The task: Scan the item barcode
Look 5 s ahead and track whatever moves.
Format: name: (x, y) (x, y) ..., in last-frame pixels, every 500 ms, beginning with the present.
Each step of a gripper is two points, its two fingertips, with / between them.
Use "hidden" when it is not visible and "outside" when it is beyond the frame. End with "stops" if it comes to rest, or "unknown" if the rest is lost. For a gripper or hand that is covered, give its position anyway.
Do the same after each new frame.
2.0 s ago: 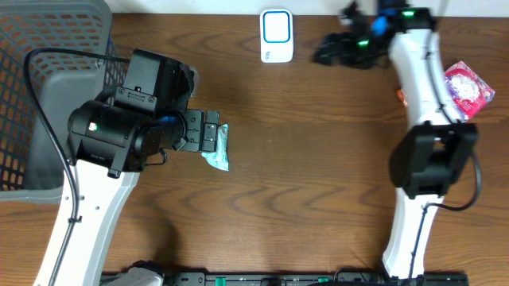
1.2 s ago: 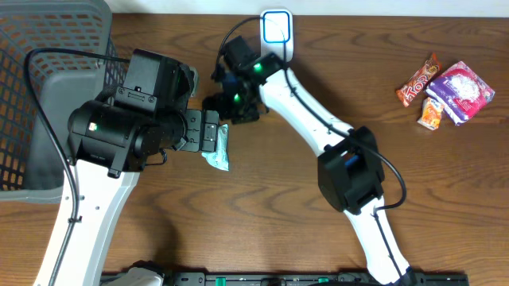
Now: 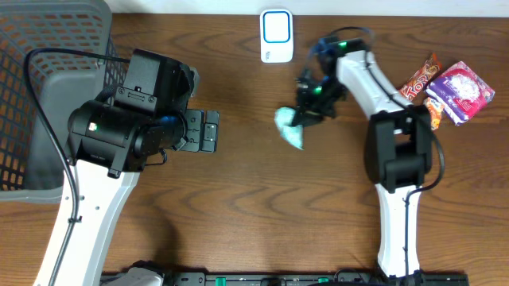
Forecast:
teal snack packet: (289, 127) (306, 130) (320, 131) (325, 132) (325, 132) (326, 134) (319, 124) (307, 124) (305, 130) (307, 131) hidden
right gripper: (293, 125)/(293, 118) (312, 129)/(310, 122) (323, 129)/(328, 124) (321, 134)/(332, 127) (310, 140)/(325, 129) (313, 140)/(326, 130) (313, 126)/(317, 119) (319, 122)/(317, 117) (313, 120)/(309, 116) (292, 123)/(307, 117) (285, 140)/(308, 125)

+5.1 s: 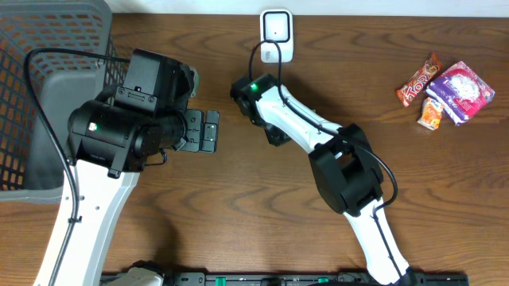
teal snack packet: hidden (320, 133) (304, 81) (289, 29) (293, 30) (369, 58) (408, 78) stops
right gripper: (285, 143)/(307, 127) (312, 137)/(320, 131) (300, 89)/(303, 81) (288, 40)/(286, 30) (289, 41)/(288, 32) (359, 54)/(372, 53) (399, 65)/(433, 81) (398, 95)/(445, 111) (367, 143)/(432, 145) (365, 151)/(430, 151) (362, 153)/(427, 152)

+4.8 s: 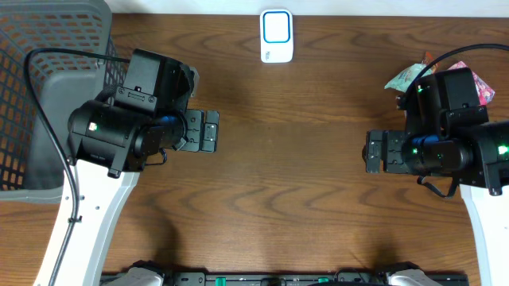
right gripper: (365, 151)/(430, 151) (358, 155)/(423, 153) (364, 172)/(424, 167) (380, 189)/(438, 184) (387, 196)/(445, 190) (387, 197)/(445, 191) (380, 190)/(438, 182) (370, 179)/(426, 169) (360, 167)/(412, 156) (355, 162)/(406, 151) (354, 167)/(401, 157)

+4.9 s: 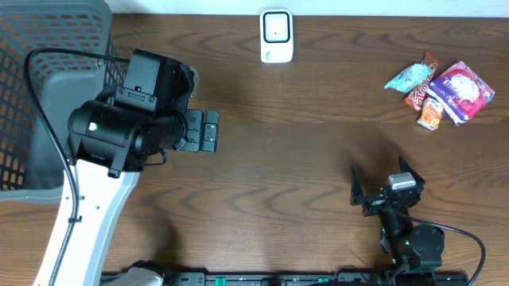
left gripper: (143, 127)/(208, 130) (143, 127)/(208, 130) (143, 127)/(208, 130) (143, 127)/(208, 130) (144, 126)/(209, 129) (144, 125)/(209, 128) (149, 130)/(212, 136) (150, 141)/(206, 147) (149, 154)/(196, 159) (145, 162)/(188, 165) (136, 161)/(181, 162)

